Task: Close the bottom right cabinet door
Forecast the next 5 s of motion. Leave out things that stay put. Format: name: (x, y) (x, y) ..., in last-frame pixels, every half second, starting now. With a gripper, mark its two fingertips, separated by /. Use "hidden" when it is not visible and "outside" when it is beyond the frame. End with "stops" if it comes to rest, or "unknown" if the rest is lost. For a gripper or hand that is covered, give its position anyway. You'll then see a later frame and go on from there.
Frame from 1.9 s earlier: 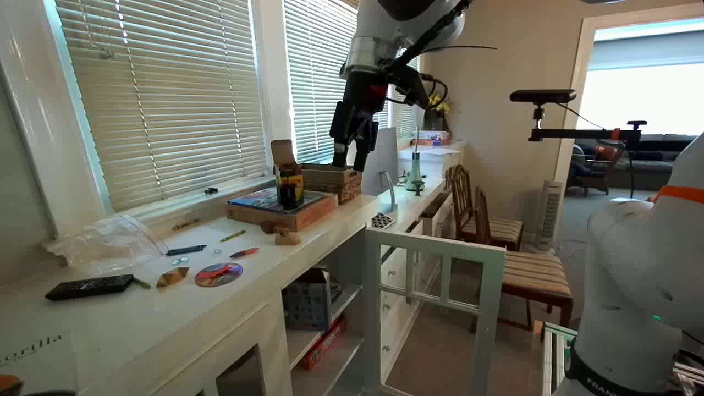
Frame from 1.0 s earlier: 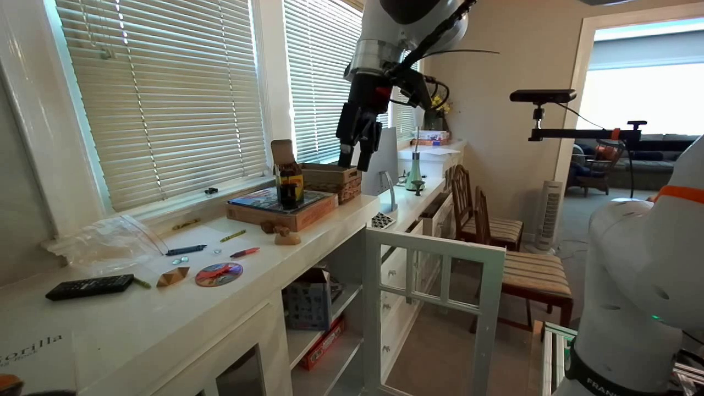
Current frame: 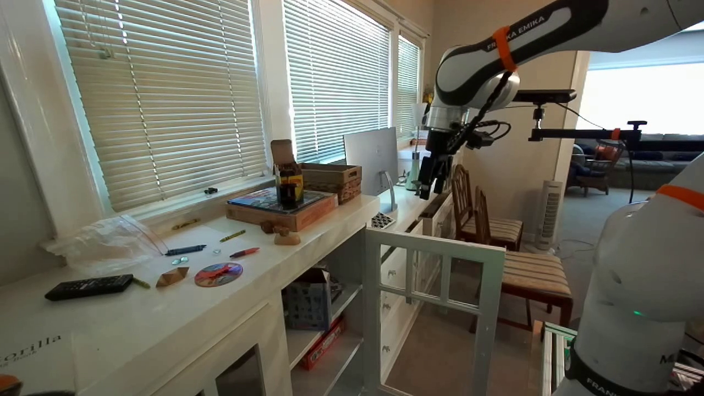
gripper: (437, 194)/(425, 200) (450, 193)/(438, 202) (450, 193)/(438, 201) (463, 205)/(454, 213) (476, 205)/(468, 215) (473, 205)/(465, 216) (470, 207)/(460, 215) (466, 222)/(461, 232) (463, 237)/(457, 246) (465, 247)/(458, 255) (460, 248)/(448, 250)

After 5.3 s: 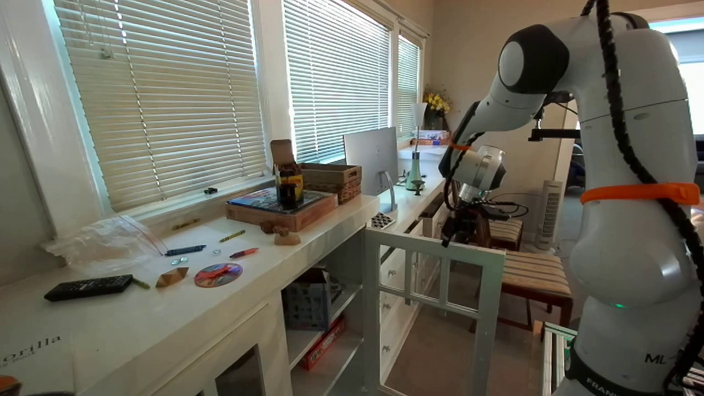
white glass-paned cabinet door: (430, 321) (427, 326) (420, 330) (417, 331) (416, 332) (416, 332) (414, 333) (412, 334) (403, 335) (384, 335) (365, 336)
gripper: (460, 247)/(445, 248) (452, 256)/(434, 249) (434, 259)/(416, 244) (463, 251)/(447, 246) (478, 247)/(467, 252) (474, 246)/(465, 254) (449, 245)/(444, 255) (436, 259)/(433, 268) (425, 263)/(422, 272) (400, 267)/(396, 275) (376, 267)/(369, 276)

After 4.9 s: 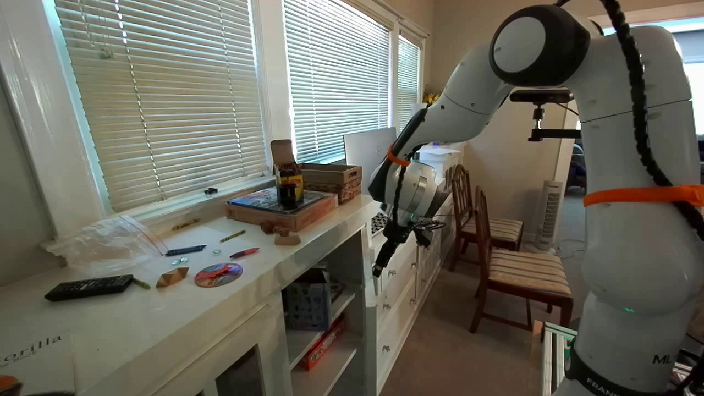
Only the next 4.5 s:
white glass-paned cabinet door: (371, 335) (349, 337) (336, 335) (330, 332) stops
gripper: (382, 267)/(376, 277) (361, 264)/(350, 275) (354, 261)/(338, 270) (349, 256)/(331, 264) (361, 270)/(343, 279) (420, 304)/(401, 313) (435, 285)/(416, 295) (417, 234)/(399, 242) (396, 174)/(378, 180) (398, 178)/(381, 184)

